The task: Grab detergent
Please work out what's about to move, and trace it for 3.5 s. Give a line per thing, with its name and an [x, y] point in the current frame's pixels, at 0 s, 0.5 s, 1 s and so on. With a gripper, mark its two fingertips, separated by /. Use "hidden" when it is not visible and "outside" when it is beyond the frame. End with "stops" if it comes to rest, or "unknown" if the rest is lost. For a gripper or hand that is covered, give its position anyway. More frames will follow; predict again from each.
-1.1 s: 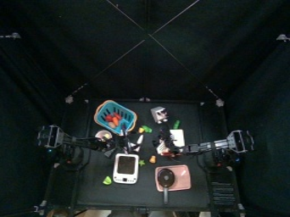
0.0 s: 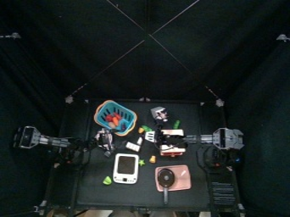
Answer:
right gripper: [142, 136]/[142, 134] [139, 140]/[140, 138] [140, 141]/[140, 131] stops

